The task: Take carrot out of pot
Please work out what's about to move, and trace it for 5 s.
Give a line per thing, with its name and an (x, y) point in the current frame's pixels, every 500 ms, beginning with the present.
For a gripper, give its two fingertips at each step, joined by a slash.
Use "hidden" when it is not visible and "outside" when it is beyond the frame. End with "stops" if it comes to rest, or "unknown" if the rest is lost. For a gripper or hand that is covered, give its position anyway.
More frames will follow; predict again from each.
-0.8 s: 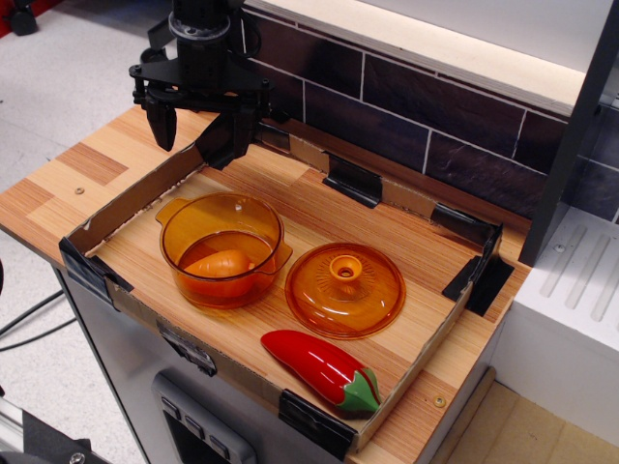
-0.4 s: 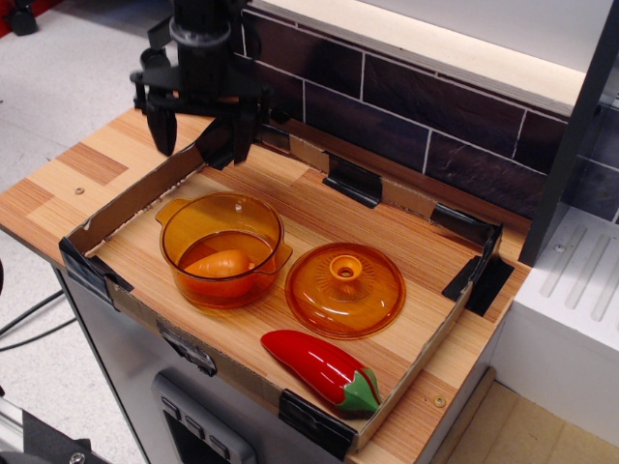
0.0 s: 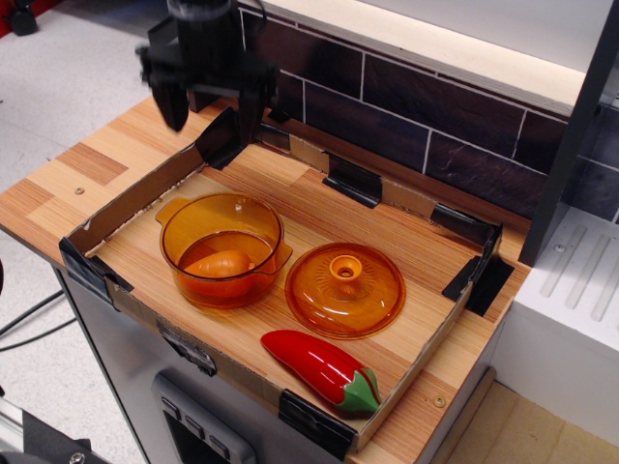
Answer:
orange toy carrot: (220, 265) (220, 265) (220, 265) (220, 265) (221, 265) (224, 266) (226, 263) (227, 262) (213, 209) (247, 170) (304, 169)
black robot gripper: (177, 130)/(248, 138) (194, 153)/(239, 172) (210, 175)/(231, 205) (227, 197)/(222, 239) (232, 220)/(222, 263) (235, 243)/(224, 284) (234, 252)/(227, 285) (234, 254)/(228, 283) (222, 199)/(220, 227) (257, 161)/(263, 187) (313, 162)/(325, 187)

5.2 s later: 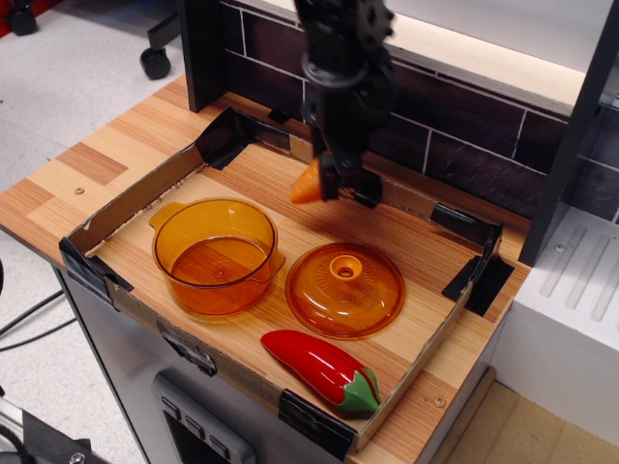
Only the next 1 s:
orange toy carrot: (320, 180) (338, 201) (341, 209)
black robot gripper: (329, 174)/(341, 200) (343, 196)/(356, 225) (339, 190)/(363, 236)

